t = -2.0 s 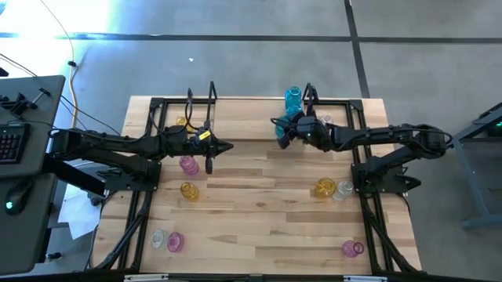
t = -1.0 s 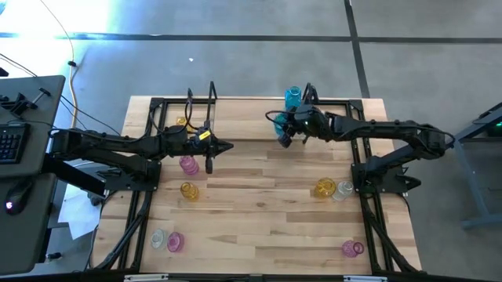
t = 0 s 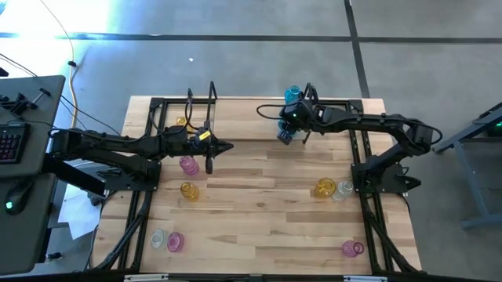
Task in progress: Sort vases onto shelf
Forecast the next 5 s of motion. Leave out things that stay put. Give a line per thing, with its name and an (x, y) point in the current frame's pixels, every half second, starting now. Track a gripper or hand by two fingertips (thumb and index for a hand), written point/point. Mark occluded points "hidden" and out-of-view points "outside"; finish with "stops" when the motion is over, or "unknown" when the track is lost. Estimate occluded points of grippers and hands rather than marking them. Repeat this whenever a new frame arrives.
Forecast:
robot's right gripper: (280, 122)/(283, 118) (280, 124)/(284, 118) (282, 123)/(285, 118) (282, 122)/(285, 118) (281, 119)/(285, 115) (274, 120)/(278, 115) (275, 121)/(281, 115) (277, 114)/(283, 106) (274, 116)/(275, 114) (281, 119)/(281, 118) (279, 120)/(279, 120)

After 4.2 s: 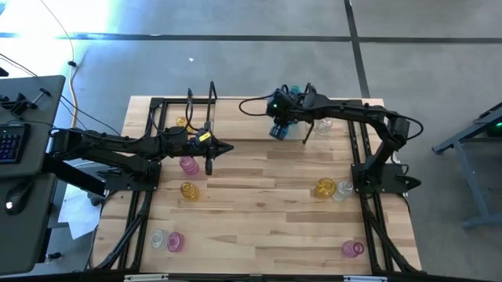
robot's right gripper: (276, 118)/(276, 117) (281, 117)/(281, 117) (277, 124)/(277, 124) (282, 126)/(282, 126) (286, 129)/(286, 129) (286, 129)/(286, 129) (285, 130)/(285, 130) (287, 129)/(287, 129) (294, 111)/(294, 111) (297, 106)/(297, 106) (297, 106)/(297, 106)

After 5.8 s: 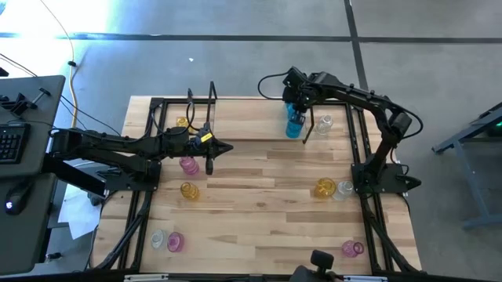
robot's left gripper: (234, 148)/(234, 148) (234, 148)/(234, 148) (234, 148)/(234, 148) (234, 148)/(234, 148) (234, 148)/(234, 148) (233, 148)/(233, 148) (233, 148)/(234, 148) (234, 153)/(234, 153) (226, 164)/(226, 165) (197, 162)/(199, 167) (183, 156)/(189, 165)
robot's right gripper: (296, 107)/(296, 107) (294, 108)/(294, 108) (290, 102)/(290, 102) (296, 89)/(296, 89) (296, 80)/(296, 80) (299, 85)/(299, 85) (302, 79)/(302, 79) (285, 105)/(285, 105) (281, 130)/(281, 130) (278, 141)/(278, 141) (278, 143)/(278, 143)

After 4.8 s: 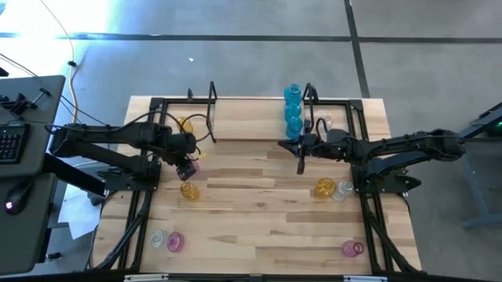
pink glass vase: (189, 164) (190, 164) (191, 164) (193, 164) (192, 164) (193, 165) (200, 166) (216, 161) (240, 138) (255, 124) (260, 124)
robot's left gripper: (185, 160)/(190, 167) (182, 153)/(189, 163) (184, 154)/(188, 159) (182, 150)/(189, 159) (186, 154)/(190, 160) (187, 155)/(190, 160) (192, 155)/(194, 161) (211, 150)/(214, 156) (237, 123)/(238, 129) (254, 112)/(256, 118) (259, 113)/(260, 119)
robot's right gripper: (278, 143)/(278, 143) (278, 144)/(278, 144) (278, 144)/(278, 144) (278, 144)/(278, 144) (278, 144)/(278, 144) (278, 145)/(278, 145) (278, 145)/(278, 145) (278, 145)/(278, 145) (288, 140)/(288, 140) (297, 138)/(297, 138) (296, 139)/(296, 139)

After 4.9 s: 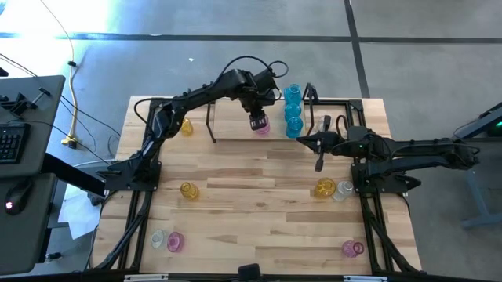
pink glass vase: (260, 124) (260, 124) (260, 124) (260, 124) (260, 124) (260, 124) (260, 124) (260, 124) (259, 122) (264, 115) (270, 104)
robot's left gripper: (258, 114)/(259, 119) (260, 112)/(262, 120) (269, 107)/(270, 112) (263, 118)/(264, 118) (234, 122)/(234, 122) (227, 123)/(227, 123) stops
robot's right gripper: (296, 139)/(296, 139) (296, 139)/(296, 139) (297, 137)/(297, 137) (289, 133)/(290, 131) (265, 123)/(271, 111) (256, 120)/(263, 108) (256, 118)/(263, 107) (255, 119)/(261, 109) (256, 116)/(258, 113) (262, 106)/(265, 103) (270, 94)/(273, 90)

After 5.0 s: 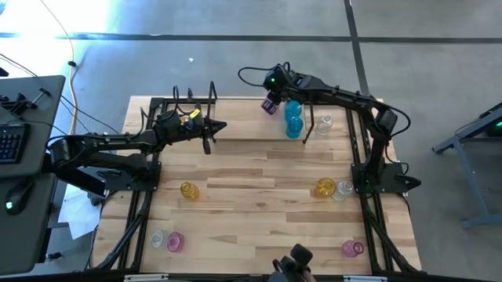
human hand: (300, 276)/(306, 270) (302, 275)/(307, 269) (303, 274)/(309, 267) (304, 272)/(310, 266) (304, 270)/(311, 265) (304, 269)/(312, 264) (307, 269)/(313, 265) (318, 275)/(323, 271) (315, 277)/(319, 272) (311, 278)/(315, 274) outside
robot's right gripper: (270, 94)/(273, 90) (273, 90)/(276, 86) (273, 91)/(276, 87) (273, 91)/(276, 87) (274, 91)/(277, 88) (272, 92)/(277, 86) (272, 86)/(277, 80) (285, 88)/(286, 88) (281, 93)/(281, 93) (279, 92)/(279, 92) (255, 110)/(255, 110)

